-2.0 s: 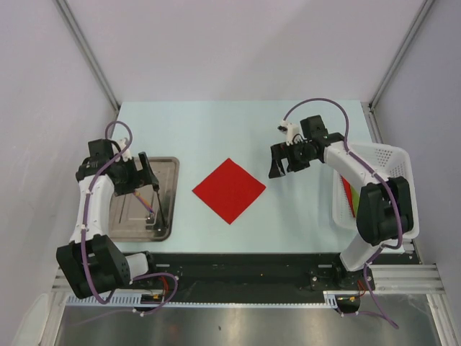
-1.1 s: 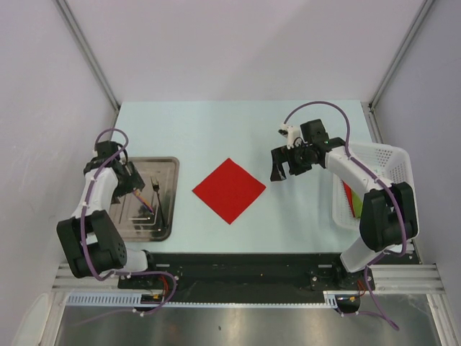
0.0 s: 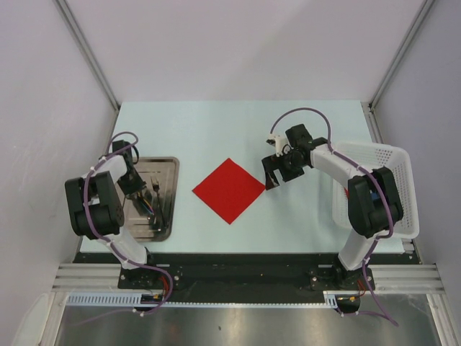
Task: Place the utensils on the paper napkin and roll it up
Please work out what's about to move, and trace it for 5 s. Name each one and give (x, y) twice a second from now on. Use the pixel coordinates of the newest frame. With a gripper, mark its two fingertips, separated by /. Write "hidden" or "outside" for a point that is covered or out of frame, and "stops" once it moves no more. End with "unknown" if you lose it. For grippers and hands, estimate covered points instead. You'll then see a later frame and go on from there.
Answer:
iridescent knife: (143, 200) (142, 200) (145, 197) (168, 185) (210, 181) (225, 179) stops
robot's left gripper: (135, 199)/(141, 196) (138, 196)/(139, 196) (139, 192)/(140, 192) (171, 174)/(171, 174) (219, 178)/(219, 178) (228, 176)/(229, 176) (228, 181)/(228, 181) (227, 182)/(228, 182) (224, 180)/(232, 179) (174, 163)/(188, 159) (153, 194)/(161, 191)
robot's right gripper: (267, 188)/(284, 181) (267, 189)/(284, 181) (268, 189)/(285, 181) (274, 186)/(292, 179) (286, 183)/(304, 178) (288, 183)/(306, 180) (289, 183)/(307, 180) (290, 183)/(308, 181) (290, 183)/(308, 181) (286, 181)/(304, 177) (280, 185)/(297, 181)

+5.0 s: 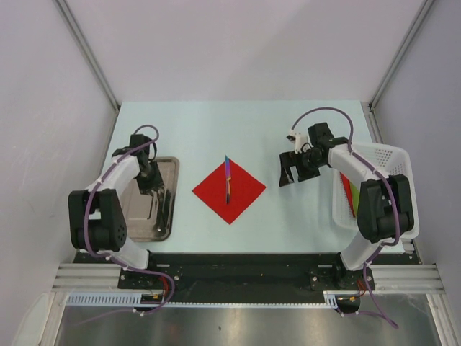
dark metal fork: (158, 200) (158, 200) (174, 189) (228, 171) (233, 178) stops
robot's left gripper: (153, 194)/(162, 191) (157, 197)/(160, 195) (174, 180)/(174, 180) (229, 158)/(229, 158) (234, 170)/(234, 170) (233, 174)/(233, 174) (230, 173)/(234, 172) (210, 136)/(225, 135) (205, 167)/(206, 166) (219, 174)/(219, 174) (218, 176)/(219, 176)
robot's right gripper: (280, 185)/(298, 180) (279, 184)/(296, 179) (280, 184)/(297, 179) (283, 185)/(301, 182) (285, 183)/(303, 181) (286, 183)/(304, 180) (286, 183)/(304, 180) (280, 178)/(297, 175) (253, 182)/(268, 178) (254, 188)/(265, 185) (256, 189)/(266, 186)

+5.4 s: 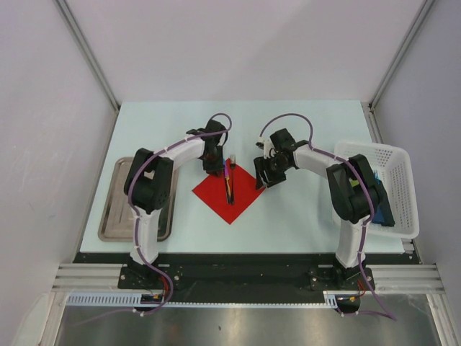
robot's left gripper: (218, 176)/(221, 176) (217, 176)/(222, 175) (217, 175)/(223, 175) (210, 143)/(221, 142) (216, 178)/(224, 197) (228, 220)/(228, 224) (231, 218)/(230, 222) (231, 219)/(230, 224) (231, 221)/(231, 221) (234, 205)/(234, 205) (230, 197)/(230, 197)
robot's right gripper: (256, 189)/(267, 186) (257, 188)/(267, 186) (258, 187)/(269, 185) (258, 179)/(269, 177) (252, 181)/(267, 177) (252, 187)/(266, 183) (255, 184)/(270, 182) (257, 183)/(271, 181) (258, 182)/(272, 180) (257, 180)/(271, 179) (252, 183)/(262, 186)

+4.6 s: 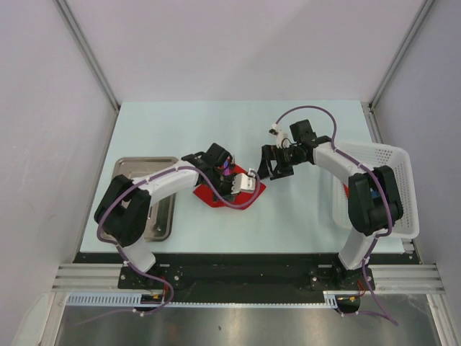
robot's left gripper: (233, 201)/(233, 201) (230, 196)/(230, 196) (230, 191)/(230, 191) (229, 191)/(229, 191) (229, 188)/(229, 191) (219, 184)/(223, 191) (219, 194)/(224, 199) (216, 201)/(219, 206) (215, 201)/(215, 201) (211, 204)/(213, 209) (212, 205)/(212, 205)
robot's right gripper: (256, 179)/(270, 178) (251, 185)/(260, 188) (245, 189)/(251, 192) (244, 195)/(246, 197) stops

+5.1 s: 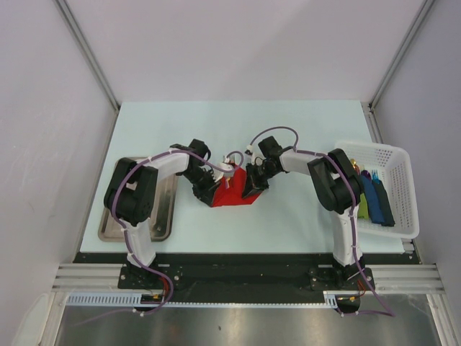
robot's left gripper: (212, 205)/(212, 205) (209, 203)/(211, 210) (215, 203)/(216, 209) (214, 205)/(214, 205) (215, 199)/(216, 209) (214, 196)/(216, 217) (217, 196)/(219, 220) (222, 186)/(227, 209) (219, 181)/(226, 201) (220, 186)/(226, 201) (220, 188)/(225, 199)
robot's right gripper: (243, 197)/(243, 197) (243, 197)/(243, 197) (243, 197)/(243, 197) (243, 197)/(243, 197) (243, 197)/(243, 197) (243, 197)/(243, 197) (243, 197)/(243, 197) (243, 197)/(243, 197) (244, 194)/(245, 194) (250, 191)/(252, 191) (242, 190)/(243, 190)

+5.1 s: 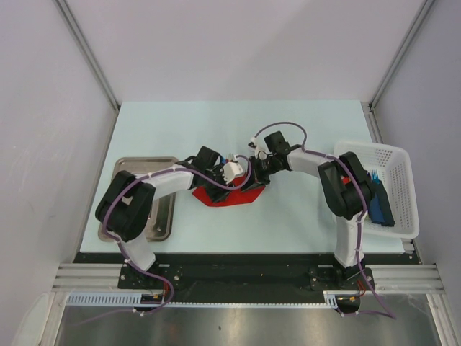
robot's left gripper: (219, 188)/(225, 200) (218, 187)/(224, 198) (205, 163)/(219, 178) (217, 178)/(226, 180) (224, 195)/(225, 195) stops
robot's right gripper: (241, 190)/(242, 190) (238, 197)/(239, 197) (239, 196)/(240, 196) (239, 197)/(240, 197) (240, 196)/(240, 196) (240, 196)/(240, 196) (239, 194)/(240, 194) (237, 195)/(238, 195) (237, 202)/(238, 202) stops

